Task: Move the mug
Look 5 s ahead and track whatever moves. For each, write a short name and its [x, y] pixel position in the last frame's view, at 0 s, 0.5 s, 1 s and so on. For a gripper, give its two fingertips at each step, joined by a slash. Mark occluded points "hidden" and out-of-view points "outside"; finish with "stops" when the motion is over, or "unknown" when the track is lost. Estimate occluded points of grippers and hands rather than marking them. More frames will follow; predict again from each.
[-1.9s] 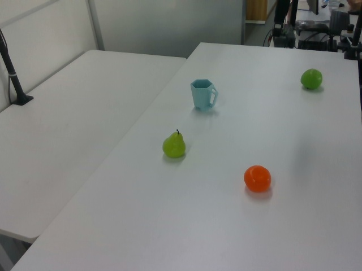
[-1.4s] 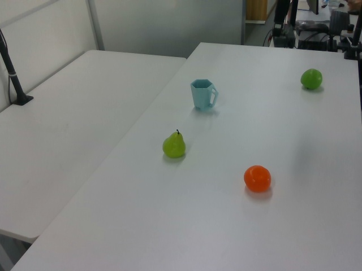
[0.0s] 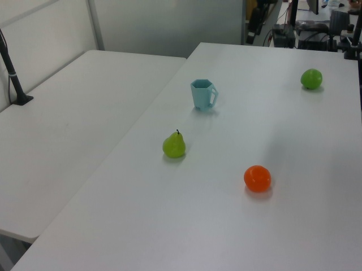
light blue mug: [203, 94] [203, 94] [203, 94] [203, 94] [203, 94] [203, 94] [203, 94] [202, 94] [199, 92] [198, 87] [198, 65]
gripper: [255, 34]/[248, 43] [234, 52]/[226, 61] [226, 70]/[216, 78] [223, 79]/[214, 87] [221, 88]/[211, 97] [218, 94]/[209, 103] [215, 96]/[207, 103] [212, 99]/[208, 102] [211, 98]/[208, 101] [210, 94]/[207, 97] [209, 73]/[206, 75]

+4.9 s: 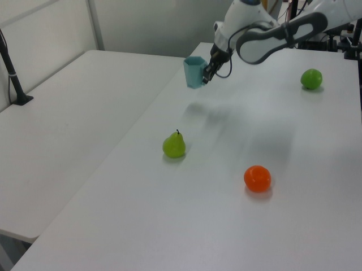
light blue mug: [196, 72] [216, 46] [245, 50] [269, 73] [276, 100] [279, 114] [276, 111] [275, 111] [275, 111] [280, 113] [280, 113]
gripper: [208, 79]/[205, 81] [228, 46]/[225, 48] [265, 46]/[263, 48] [289, 72]/[287, 75] [293, 99]/[292, 102] [295, 114]/[295, 118] [292, 112]/[291, 116] [291, 112]/[290, 116] [291, 113]/[291, 116] [296, 117]/[295, 127] [301, 111]/[299, 125]

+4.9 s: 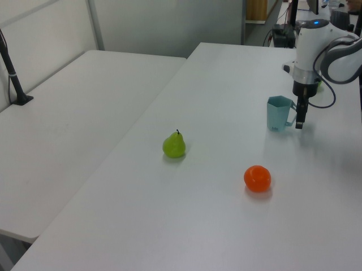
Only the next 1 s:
gripper: [299, 113]/[297, 128] [302, 70]/[299, 84] [304, 24]/[295, 32]

